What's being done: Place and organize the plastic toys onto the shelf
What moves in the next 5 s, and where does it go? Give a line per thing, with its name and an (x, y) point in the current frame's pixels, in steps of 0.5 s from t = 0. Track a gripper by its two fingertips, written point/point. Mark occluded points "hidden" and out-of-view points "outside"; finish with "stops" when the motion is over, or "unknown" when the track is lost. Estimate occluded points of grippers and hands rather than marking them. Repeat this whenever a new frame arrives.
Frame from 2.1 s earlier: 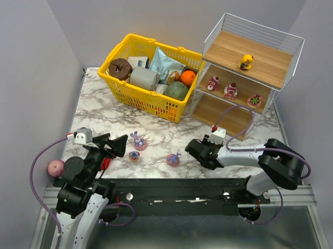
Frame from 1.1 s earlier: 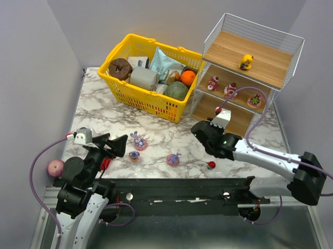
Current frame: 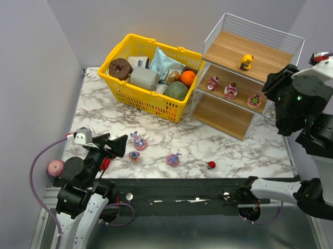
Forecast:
robot's right gripper: (271, 74)/(279, 78) (255, 74)/(263, 76) (263, 73)/(270, 76) (265, 72)/(273, 75) (268, 69)/(275, 73) (263, 68)/(275, 73) (261, 70)/(276, 76) (255, 94)/(269, 98) (233, 123)/(242, 125) (210, 143)/(220, 146) (205, 160)/(217, 166)

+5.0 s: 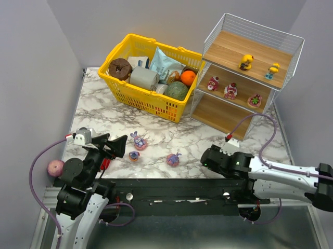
robot's right gripper: (205, 160)/(217, 166) (206, 162)/(217, 168) (208, 161)/(215, 165) (201, 156)/(208, 158) (192, 152)/(199, 151) (185, 153)/(198, 150) (185, 151)/(197, 150) (189, 151)/(198, 151) (188, 147)/(195, 147) (193, 113)/(201, 113) (214, 70)/(224, 69)

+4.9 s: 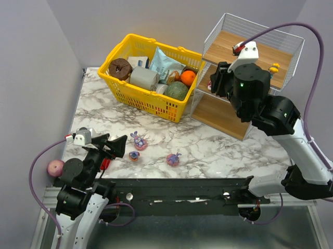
robot's right gripper: (213, 75)/(223, 75) (212, 56)/(222, 53) (214, 51)/(223, 49) (214, 52)/(223, 50) (214, 52)/(225, 50) (213, 53)/(227, 50) (220, 50)/(237, 46) (219, 53)/(236, 49) (222, 54)/(237, 51) (218, 52)/(233, 48) (235, 50)/(239, 49)

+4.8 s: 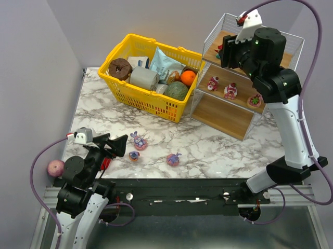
purple bunny toy on pink base: (173, 159) (173, 159) (173, 159) (173, 159) (173, 159) (173, 159) (173, 159) (173, 159) (173, 159) (174, 160) (182, 156)
robot's right gripper: (220, 51)/(234, 48) (243, 61)/(243, 61) (242, 68)/(242, 68) (248, 68)/(248, 68) (245, 68)/(245, 68) (239, 66)/(239, 66) (222, 92)/(233, 90) (188, 134)/(201, 127) (172, 160)/(185, 150) (168, 158)/(175, 154) (176, 153)/(181, 152)

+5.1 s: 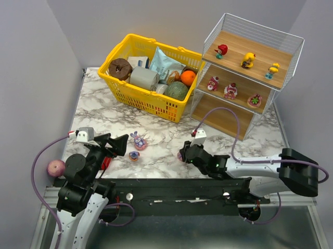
purple bunny toy on pink base: (184, 155) hidden hidden (219, 138) (218, 143) (219, 143) (219, 143) (219, 143) (221, 143) hidden hidden
robot's right gripper: (181, 150)/(187, 149) (213, 137)/(219, 139) (228, 129)/(233, 132) (221, 131)/(226, 133) (217, 135)/(225, 140) (214, 129)/(226, 136) (219, 138)/(227, 145) (224, 140)/(227, 143) (227, 141)/(227, 141) (235, 134)/(235, 134) (237, 138)/(237, 138)

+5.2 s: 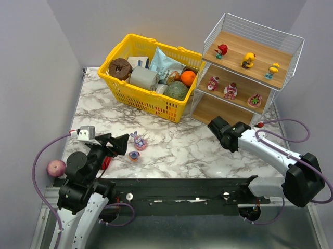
robot's right gripper: (237, 136)/(237, 136) (235, 133)/(235, 133) (235, 132)/(235, 132) (237, 131)/(237, 131) (237, 129)/(237, 129) (237, 130)/(237, 130) (238, 129)/(238, 129) (237, 126)/(238, 131) (236, 120)/(237, 128) (224, 123)/(224, 123) (226, 130)/(226, 130)

